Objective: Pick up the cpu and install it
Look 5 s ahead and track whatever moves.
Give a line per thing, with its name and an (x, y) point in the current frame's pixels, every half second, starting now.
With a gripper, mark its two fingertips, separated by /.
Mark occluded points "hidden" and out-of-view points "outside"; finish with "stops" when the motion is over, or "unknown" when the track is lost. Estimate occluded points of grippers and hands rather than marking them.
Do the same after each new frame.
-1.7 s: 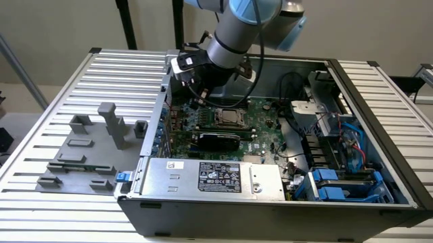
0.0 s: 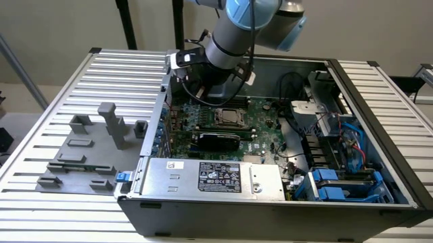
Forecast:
gripper: (195, 103)/(196, 102) (196, 101)/(196, 101) (197, 99)/(197, 99) (196, 98)/(196, 98) (197, 97)/(197, 97) (199, 96)/(199, 96) (199, 93)/(199, 93) (200, 92)/(200, 92) (202, 90)/(202, 90) (209, 90)/(209, 90) (217, 90)/(217, 90)

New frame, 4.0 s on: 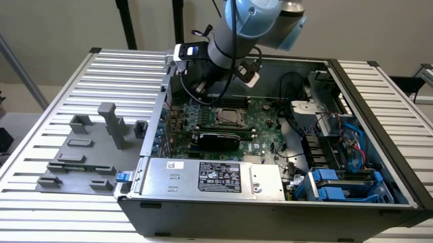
gripper: (202, 90)/(202, 90) (209, 90)/(209, 90) (217, 90)/(217, 90) (221, 92)/(222, 92) (221, 94)/(222, 94) (220, 96)/(220, 96) (219, 98)/(219, 98) (218, 100)/(218, 100) stops

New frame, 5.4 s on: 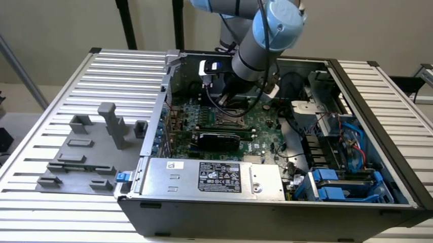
gripper: (221, 104)/(221, 104) (223, 104)/(223, 104) (223, 104)/(223, 103) (223, 102)/(223, 102) (221, 102)/(221, 101) (221, 103)/(221, 102) (221, 104)/(221, 104) (223, 104)/(223, 104) (226, 104)/(226, 104) (228, 105)/(228, 105) (230, 106)/(230, 106)

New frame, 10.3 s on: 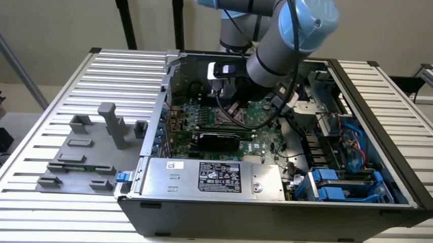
gripper: (230, 112)/(230, 112) (229, 113)/(229, 113) (226, 115)/(226, 115) (222, 117)/(222, 116) (218, 117)/(218, 117) (216, 118)/(216, 118) (214, 120)/(214, 120) (213, 122)/(213, 122) stops

